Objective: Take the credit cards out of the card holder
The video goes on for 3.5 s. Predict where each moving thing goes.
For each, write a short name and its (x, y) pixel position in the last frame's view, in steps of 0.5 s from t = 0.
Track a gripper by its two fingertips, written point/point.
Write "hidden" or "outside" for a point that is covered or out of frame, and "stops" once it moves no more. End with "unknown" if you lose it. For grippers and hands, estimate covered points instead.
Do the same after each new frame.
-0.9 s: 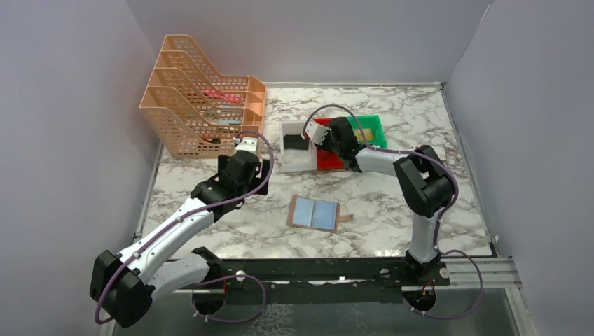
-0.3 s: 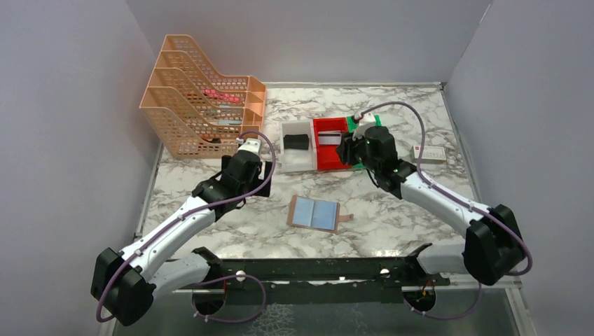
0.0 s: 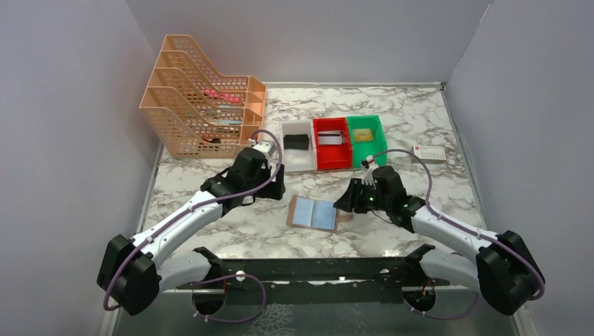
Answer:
robot's left gripper: (262, 185)/(284, 189) (295, 208)/(307, 212) (299, 217)/(305, 219) (300, 217)/(305, 219) (300, 217)/(304, 218) (300, 217)/(303, 218) (293, 200)/(304, 203) (247, 175)/(275, 173)
robot's right gripper: (334, 204)/(341, 204) (330, 215)/(336, 216) (328, 218)/(334, 219) (323, 211)/(325, 212) (313, 213)/(315, 213) (316, 208)/(319, 208) (337, 193)/(346, 193) (352, 168)/(373, 167)

